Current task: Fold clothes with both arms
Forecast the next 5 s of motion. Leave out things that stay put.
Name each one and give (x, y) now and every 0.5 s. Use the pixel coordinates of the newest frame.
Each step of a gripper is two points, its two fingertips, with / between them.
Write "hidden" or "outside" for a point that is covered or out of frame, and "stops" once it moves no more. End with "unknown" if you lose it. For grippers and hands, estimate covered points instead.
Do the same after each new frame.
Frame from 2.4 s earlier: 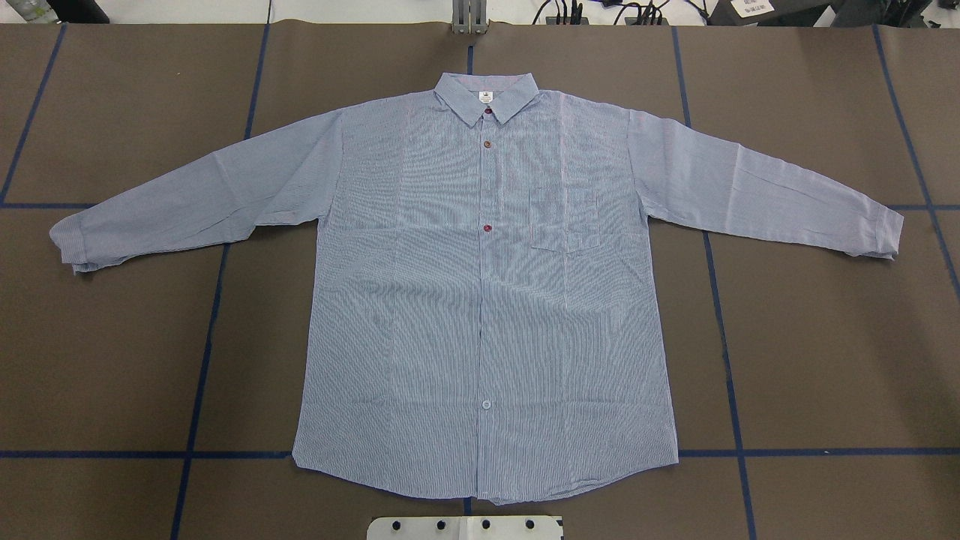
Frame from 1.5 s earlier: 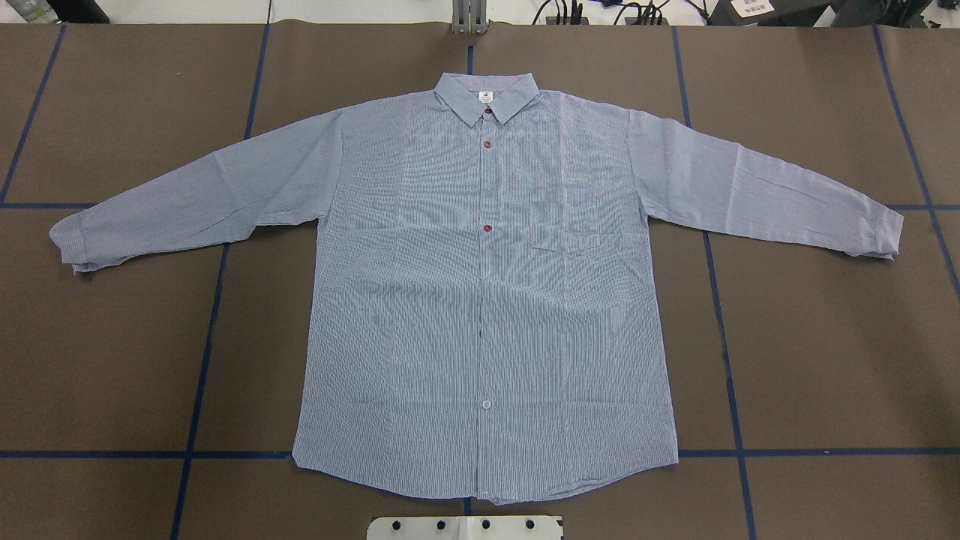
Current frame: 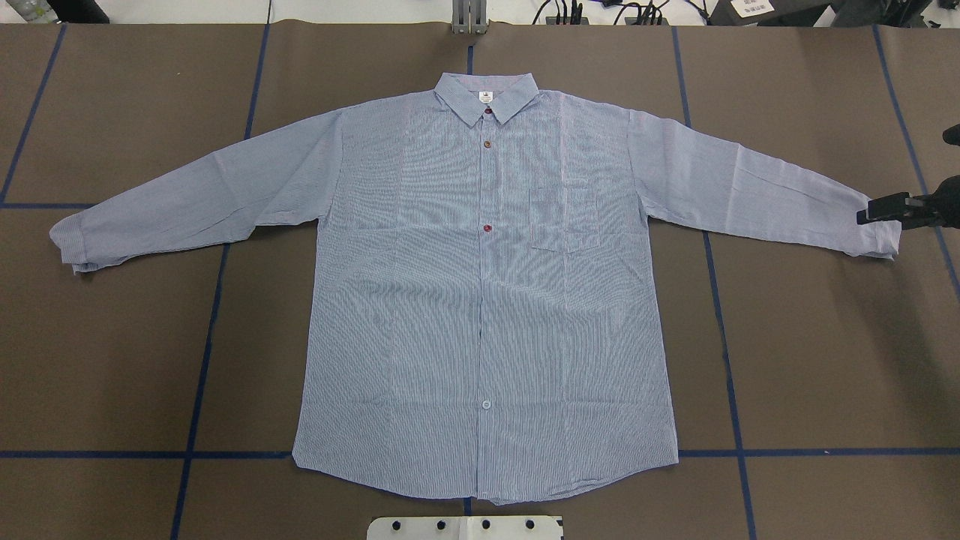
blue striped shirt: (480, 279) (480, 279) (480, 279) (480, 279) (480, 279) (477, 279) (469, 280) (461, 282) stops
robot's right gripper: (858, 219)/(902, 223) (858, 229)/(892, 233) (867, 242)/(900, 246) (866, 247)/(900, 252) (866, 244)/(877, 246) (832, 214)/(840, 216) (687, 163)/(695, 165) (515, 160)/(525, 162) (444, 183)/(453, 184) (414, 184)/(432, 183) (378, 174)/(432, 170)

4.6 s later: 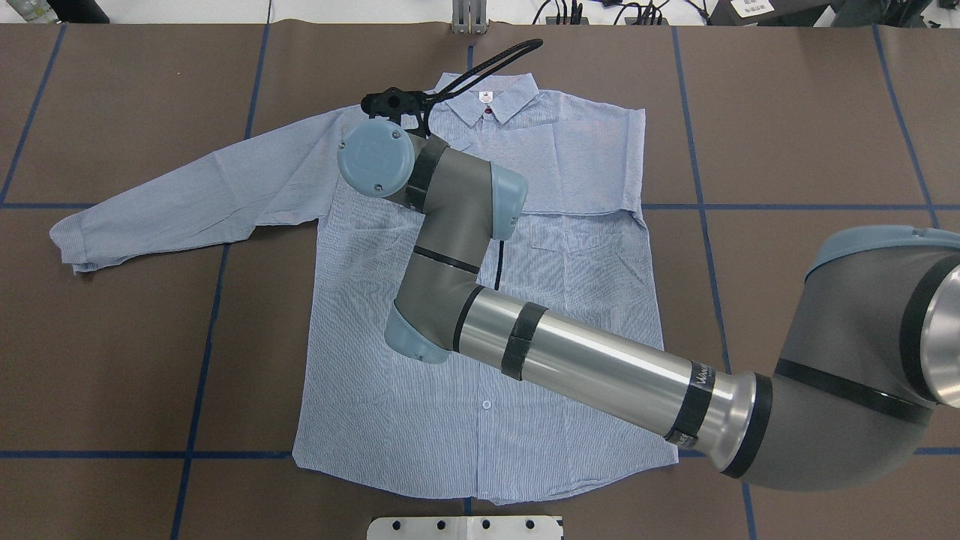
blue striped shirt: (454, 285) (454, 285) (454, 285) (454, 285) (454, 285) (454, 285) (454, 285) (455, 285) (458, 286) (467, 288) (478, 292)
robot's left gripper: outside outside outside outside outside/(40, 222) (39, 243)/(82, 244) (68, 252)/(103, 249) (90, 252)/(93, 252) (102, 242)/(103, 242) (189, 191)/(190, 191) (348, 157)/(349, 157)
robot's right gripper: (402, 181)/(430, 179) (381, 171)/(435, 167) (469, 143)/(523, 140) (622, 141)/(678, 130) (747, 162)/(803, 146) (764, 163)/(820, 148) stops

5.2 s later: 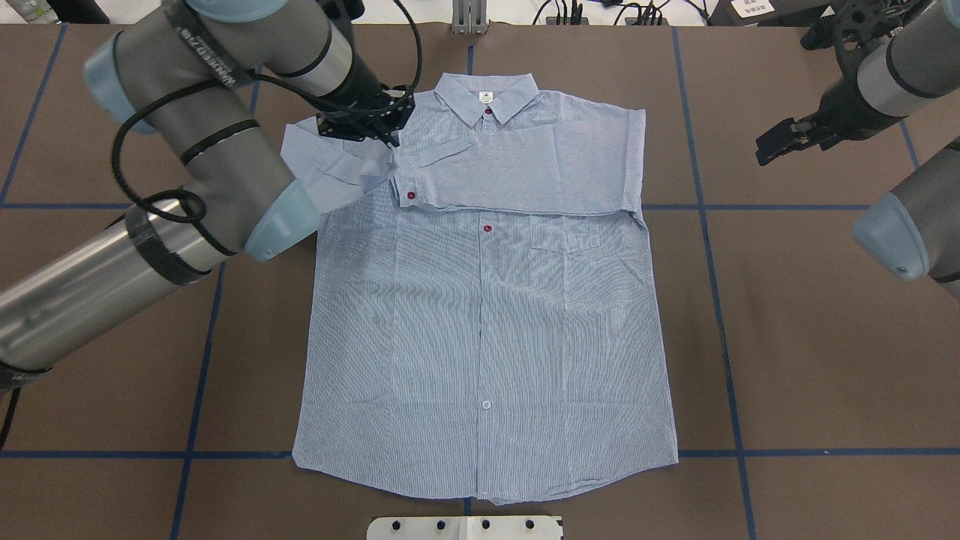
robot's left gripper: (394, 143)/(394, 142) (473, 114)/(474, 114) (497, 107)/(498, 107) (512, 160)/(528, 153) (536, 192)/(559, 181) (439, 223)/(496, 208) (321, 269)/(381, 269) (268, 350)/(324, 348) (276, 417)/(326, 416) (287, 436)/(322, 435) (286, 440)/(319, 438)
robot's right gripper: (759, 159)/(816, 145) (759, 159)/(816, 144) (759, 159)/(816, 144) (759, 159)/(816, 145) (756, 160)/(813, 146) (693, 191)/(754, 193) (655, 309)/(717, 319) (661, 382)/(722, 391) stops

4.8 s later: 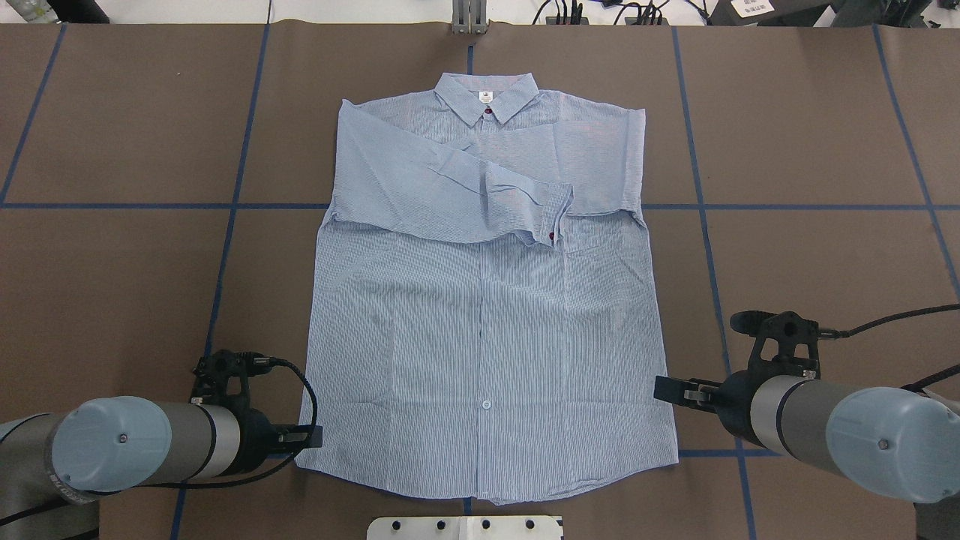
robot's left gripper: (286, 438)/(320, 437) (289, 440)/(318, 439) (298, 450)/(314, 449) (298, 455)/(312, 454) (304, 454)/(305, 454) stops
robot's right gripper: (661, 386)/(722, 395) (661, 386)/(722, 395) (662, 386)/(723, 395) (662, 386)/(723, 395) (682, 392)/(742, 401) (698, 403)/(751, 419) (690, 423)/(725, 439) (671, 436)/(701, 449) (663, 449)/(688, 459) (664, 456)/(681, 463) (665, 455)/(666, 455)

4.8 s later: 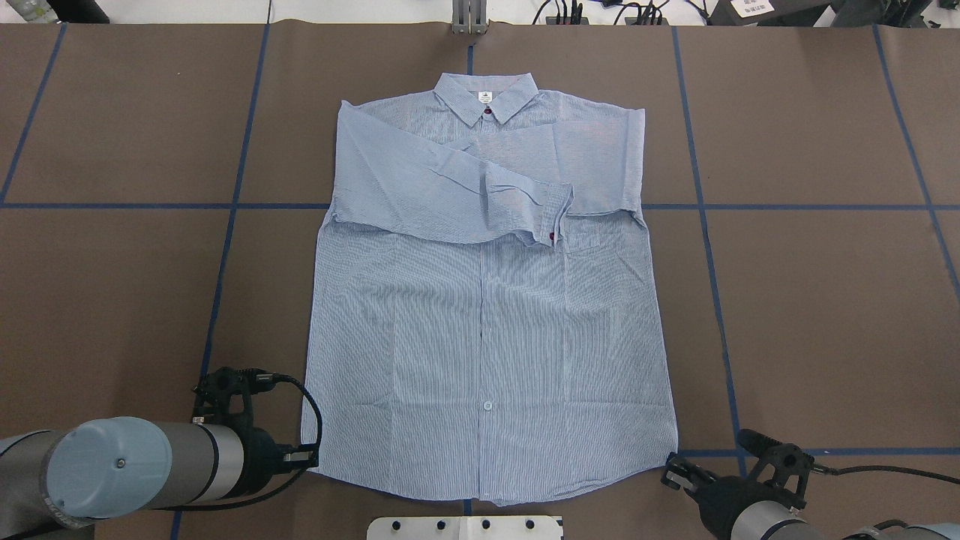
blue striped shirt: (487, 300) (480, 328) (472, 352) (472, 300) (471, 261) (470, 245) stops
robot's left gripper: (309, 456)/(310, 456) (311, 472)/(311, 472) (270, 529)/(271, 529) (286, 397)/(287, 397) (287, 233)/(288, 233) (284, 180)/(285, 180) (296, 174)/(297, 174) (297, 172)/(302, 172) (276, 180)/(316, 183) (255, 245)/(307, 250) (278, 308)/(328, 310)
robot's right gripper: (669, 458)/(672, 459) (658, 456)/(658, 456) (685, 459)/(686, 459) (658, 328)/(658, 328) (629, 198)/(629, 198) (626, 151)/(626, 151) (617, 153)/(617, 153) (616, 156)/(622, 158) (619, 129)/(657, 137) (642, 117)/(696, 124) (645, 117)/(698, 124)

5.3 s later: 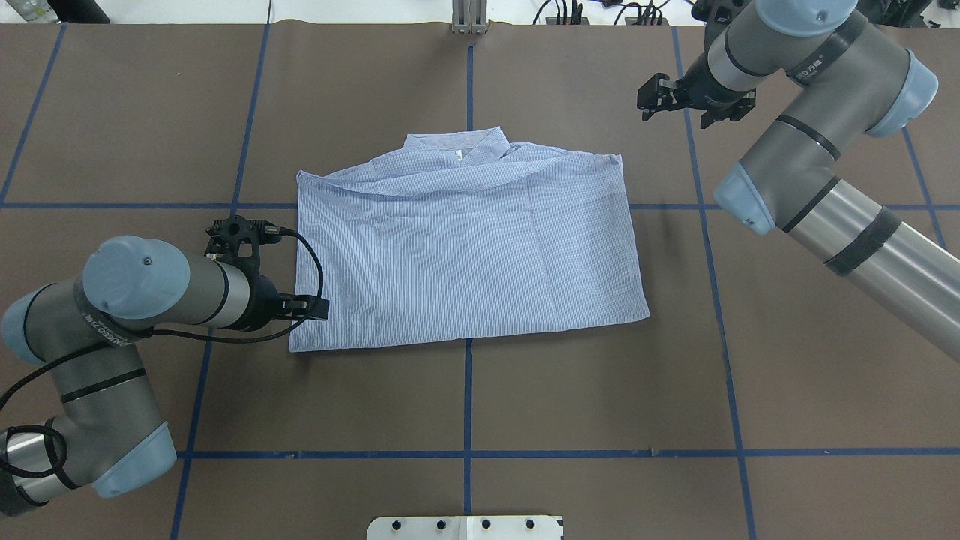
blue striped shirt: (470, 246) (470, 246) (470, 246) (470, 246) (462, 244) (436, 233) (403, 216) (379, 201) (370, 195) stops
robot's left gripper: (278, 311)/(325, 313) (287, 321)/(324, 322) (299, 337)/(327, 338) (308, 338)/(317, 339) (295, 326)/(296, 326) (248, 248)/(248, 248) (237, 153)/(238, 153) (235, 97)/(236, 97) (199, 65)/(229, 73) (153, 71)/(202, 85) (152, 79)/(200, 92)
robot's right gripper: (644, 117)/(698, 124) (645, 118)/(698, 125) (645, 118)/(698, 124) (644, 118)/(698, 124) (643, 118)/(696, 125) (641, 119)/(694, 126) (638, 121)/(691, 128) (635, 119)/(688, 126) (612, 122)/(666, 131) (537, 145)/(591, 158) (484, 194)/(531, 216)

